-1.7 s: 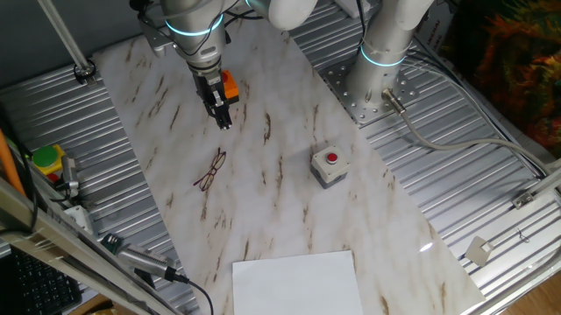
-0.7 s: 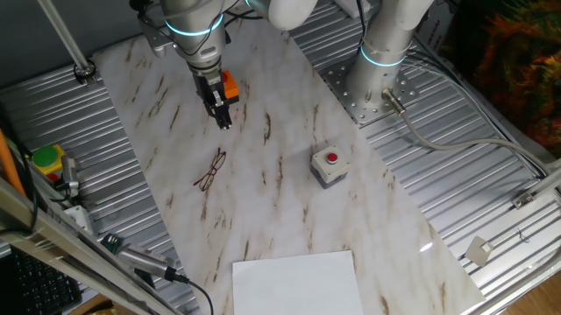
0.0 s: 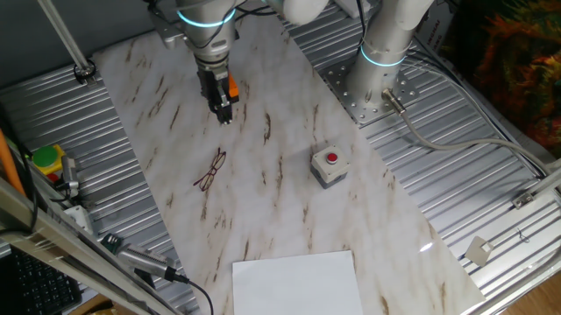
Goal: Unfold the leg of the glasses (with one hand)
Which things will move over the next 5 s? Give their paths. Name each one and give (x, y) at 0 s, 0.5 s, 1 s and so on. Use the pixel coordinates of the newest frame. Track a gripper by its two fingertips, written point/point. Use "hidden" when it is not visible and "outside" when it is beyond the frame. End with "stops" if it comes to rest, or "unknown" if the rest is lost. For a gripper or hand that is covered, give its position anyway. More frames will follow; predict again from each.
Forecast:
gripper: (224, 125)/(213, 106) (218, 121)/(215, 115) (218, 117)/(218, 117) (219, 116)/(219, 116) (218, 117)/(218, 117) (207, 128)/(207, 128) (205, 155)/(205, 155) (205, 182)/(205, 182) (199, 186)/(199, 186) (196, 179)/(196, 179) (195, 181)/(195, 181)

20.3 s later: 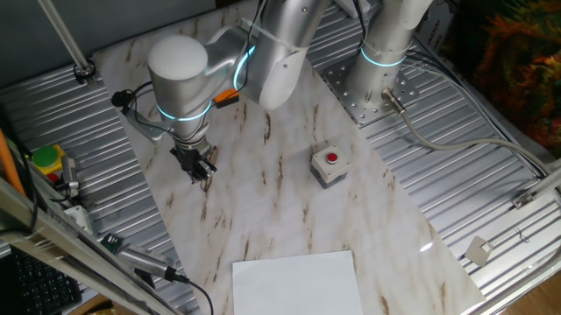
gripper: (197, 180)/(196, 180) (196, 180)/(196, 179) (196, 179)/(195, 178) (197, 178)/(196, 177) (198, 176)/(197, 175) (199, 174)/(198, 173) (200, 172)/(199, 172) stops

